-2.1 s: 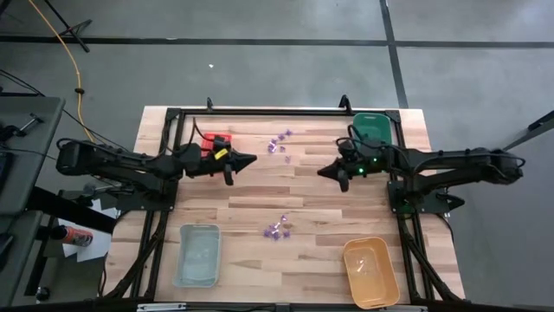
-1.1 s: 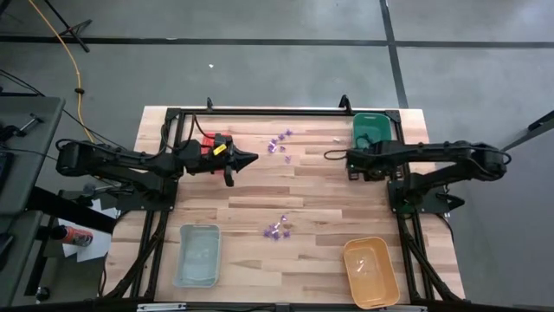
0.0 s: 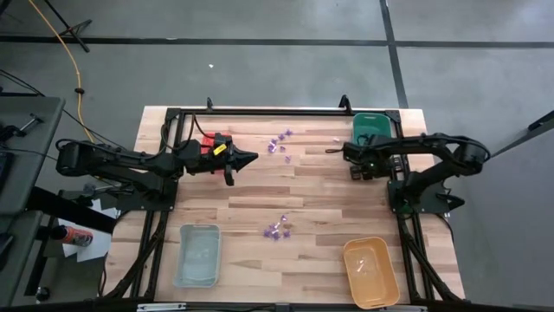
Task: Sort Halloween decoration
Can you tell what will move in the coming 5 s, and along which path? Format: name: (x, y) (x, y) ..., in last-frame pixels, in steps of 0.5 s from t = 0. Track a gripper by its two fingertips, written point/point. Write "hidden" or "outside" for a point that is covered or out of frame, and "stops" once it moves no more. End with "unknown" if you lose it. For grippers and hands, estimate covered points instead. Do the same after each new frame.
green plastic tray: (372, 138) (370, 137) (365, 136) (362, 136) (361, 136) (361, 136) (361, 136) (361, 136) (354, 131) stops
small white toy bone: (336, 140) (336, 140) (336, 140) (336, 140) hidden (336, 140) (336, 140) (336, 140) (329, 151) stops
robot's right gripper: (373, 178)/(380, 176) (372, 177)/(379, 174) (370, 178)/(377, 174) (368, 180)/(375, 177) (355, 177)/(361, 174) (364, 175)/(371, 175) (369, 174)/(375, 178) (370, 172)/(376, 177) (369, 174)/(374, 179) (371, 177)/(371, 177) (366, 181)/(366, 181)

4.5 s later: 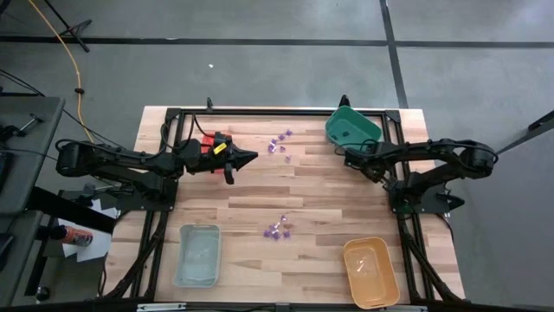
green plastic tray: (354, 131) (354, 131) (354, 131) (355, 132) (358, 132) (366, 132) (371, 134) stops
robot's left gripper: (258, 155)/(258, 155) (258, 155)/(258, 155) (258, 153)/(258, 153) (258, 152)/(258, 152) (258, 152)/(258, 152) (258, 152)/(258, 152) (258, 152)/(258, 152) (255, 147)/(255, 147) (231, 116)/(231, 116) stops
robot's right gripper: (371, 177)/(371, 177) (366, 181)/(366, 181) (335, 151)/(335, 151) (318, 131)/(318, 131) (324, 127)/(324, 127) (337, 122)/(337, 122) (346, 117)/(346, 117) (324, 109)/(324, 109) (277, 119)/(277, 119) (251, 148)/(251, 148) (222, 155)/(222, 155)

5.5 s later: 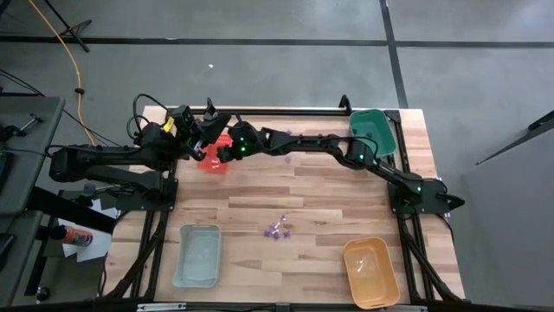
robot's left gripper: (231, 115)/(231, 115) (231, 115)/(231, 115) (235, 118)/(235, 118) (244, 120)/(244, 120) (264, 132)/(264, 132) (266, 148)/(266, 148) (266, 147)/(266, 147) (266, 147)/(266, 147) (243, 122)/(243, 122) (234, 113)/(234, 113) (239, 115)/(239, 115)
robot's right gripper: (217, 155)/(220, 154) (225, 140)/(233, 136) (279, 143)/(286, 134) (305, 170)/(312, 163) (321, 151)/(329, 143) (327, 154)/(333, 145) (327, 155)/(332, 148) (330, 151)/(330, 151) (313, 142)/(313, 142) (253, 146)/(253, 146) (229, 151)/(229, 151)

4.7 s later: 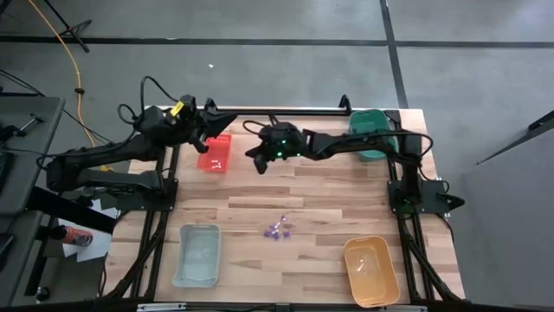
robot's left gripper: (237, 114)/(237, 114) (239, 114)/(239, 114) (239, 114)/(239, 114) (239, 115)/(239, 115) (237, 115)/(237, 115) (242, 124)/(242, 124) (266, 159)/(266, 160) (267, 196)/(269, 206) (276, 216)/(280, 226) (273, 220)/(279, 230) (277, 221)/(284, 230)
robot's right gripper: (246, 153)/(246, 153) (219, 150)/(219, 150) (215, 152)/(215, 152) (213, 153)/(217, 148) (257, 147)/(261, 138) (295, 181)/(298, 172) (325, 186)/(331, 180) (328, 185)/(334, 178) (333, 180)/(340, 171) (333, 182)/(341, 178) (334, 188)/(343, 184)

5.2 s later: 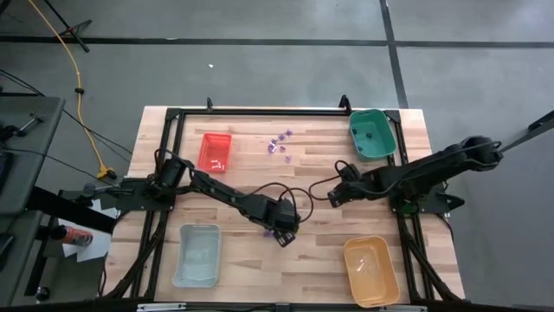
robot's left gripper: (276, 220)/(282, 228) (276, 222)/(279, 225) (276, 224)/(277, 224) (281, 208)/(281, 208) (286, 187)/(286, 187) (269, 172)/(269, 173) (259, 170)/(259, 171) (259, 172)/(259, 172) (260, 169)/(260, 170) (234, 130)/(234, 131) (213, 147)/(214, 147)
robot's right gripper: (334, 192)/(343, 188) (335, 196)/(343, 191) (335, 196)/(343, 191) (331, 198)/(339, 192) (312, 203)/(315, 196) (312, 183)/(311, 173) (291, 176)/(294, 166) (288, 178)/(291, 168) stops

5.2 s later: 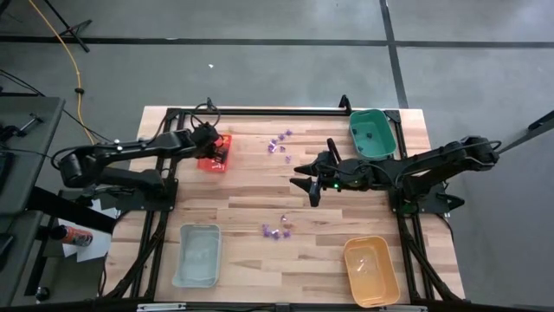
robot's left gripper: (212, 149)/(214, 149) (215, 145)/(221, 147) (249, 126)/(250, 133) (271, 158)/(272, 166) (278, 157)/(279, 166) (270, 140)/(275, 144) (268, 143)/(274, 146) (273, 152)/(278, 155) stops

